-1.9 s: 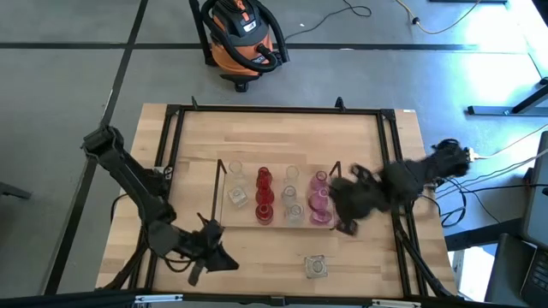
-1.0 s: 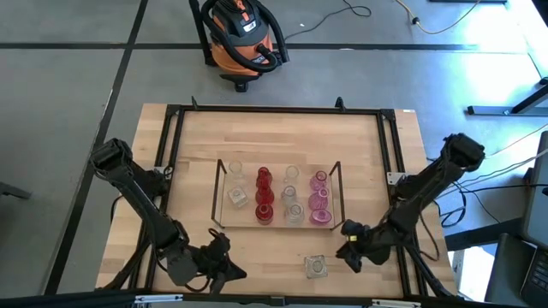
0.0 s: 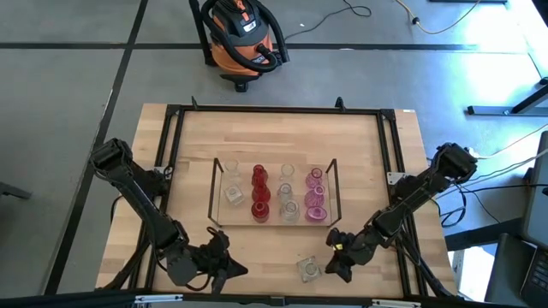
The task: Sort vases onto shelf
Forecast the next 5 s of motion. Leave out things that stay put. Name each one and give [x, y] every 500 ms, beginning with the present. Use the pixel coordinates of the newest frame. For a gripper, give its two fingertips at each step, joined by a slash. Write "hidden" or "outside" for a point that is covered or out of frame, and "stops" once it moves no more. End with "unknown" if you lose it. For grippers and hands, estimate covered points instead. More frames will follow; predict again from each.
clear square glass vase: [309, 269] [304, 269] [301, 270] [285, 273] [261, 280] [242, 283] [287, 275] stops
robot's left gripper: [248, 272]/[248, 272] [248, 272]/[248, 272] [248, 272]/[248, 272] [243, 268]/[243, 268] [229, 261]/[229, 261] [227, 298]/[227, 298] [251, 295]/[251, 295] [253, 288]/[253, 288] [264, 273]/[264, 273] [270, 255]/[270, 255] [271, 256]/[271, 256]
robot's right gripper: [325, 272]/[326, 270] [315, 266]/[315, 264] [321, 259]/[323, 259] [296, 267]/[298, 267] [269, 268]/[271, 268] [276, 260]/[278, 260] [281, 259]/[283, 258] [309, 267]/[312, 266] [308, 262]/[311, 261] [302, 255]/[305, 254] [300, 264]/[302, 263]

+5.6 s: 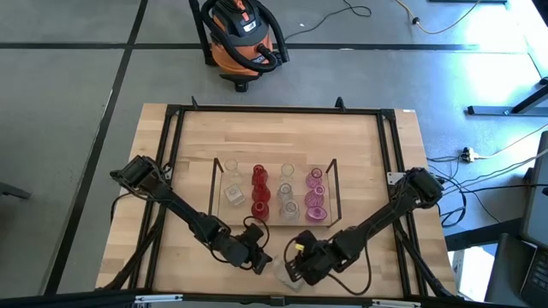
clear square glass vase: [289, 273] [288, 274] [287, 275] [281, 275] [267, 275] [251, 250] [239, 224] [237, 222] hidden hidden hidden
robot's left gripper: [272, 260]/[272, 260] [268, 259]/[271, 263] [271, 271]/[274, 273] [273, 271]/[274, 272] [257, 272]/[258, 273] [236, 243]/[237, 244] [226, 227]/[226, 229] [230, 219]/[230, 220] [240, 217]/[240, 219] [236, 219]/[236, 220] [234, 213]/[234, 215]
robot's right gripper: [294, 264]/[296, 262] [291, 264]/[293, 263] [291, 264]/[293, 263] [292, 265]/[295, 263] [296, 264]/[299, 262] [303, 242]/[305, 239] [307, 226]/[309, 224] [308, 212]/[311, 210] [319, 189]/[321, 187] stops

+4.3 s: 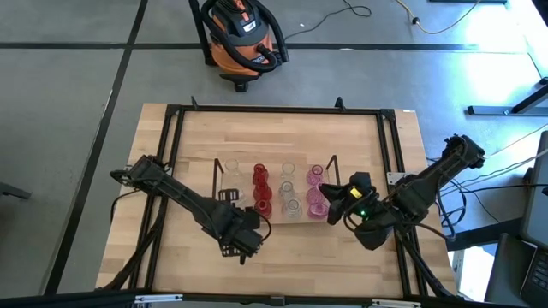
robot's left gripper: [236, 219]/[236, 221] [238, 213]/[238, 214] [233, 212]/[233, 213] [233, 212]/[234, 216] [233, 211]/[233, 215] [232, 208]/[233, 212] [233, 209]/[234, 213] [232, 209]/[233, 214] [232, 208]/[233, 215] [237, 203]/[239, 210] [235, 162]/[239, 169]
robot's right gripper: [320, 187]/[322, 186] [320, 188]/[322, 187] [319, 190]/[321, 188] [319, 190]/[321, 189] [319, 190]/[321, 189] [319, 190]/[321, 189] [319, 191]/[321, 189] [318, 191]/[320, 189] [318, 191]/[320, 189] [317, 191]/[319, 189] [350, 177]/[351, 174]

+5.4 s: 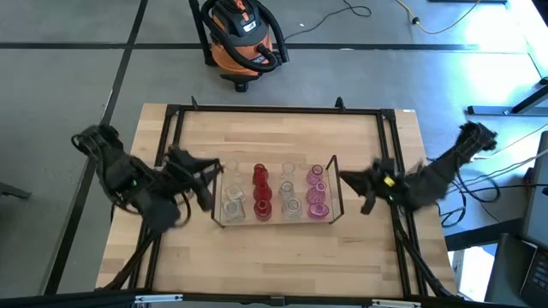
robot's left gripper: [221, 163]/[225, 168] [201, 128]/[202, 133] [196, 136]/[195, 139] [205, 149]/[205, 151] [208, 153]/[209, 155] [207, 151]/[209, 154] [210, 155]/[213, 158] stops
robot's right gripper: [340, 174]/[340, 174] [349, 112]/[349, 112] [366, 127]/[366, 127] [355, 137]/[355, 137] [349, 144]/[349, 144] [342, 155]/[342, 155] [336, 174]/[336, 174] stops

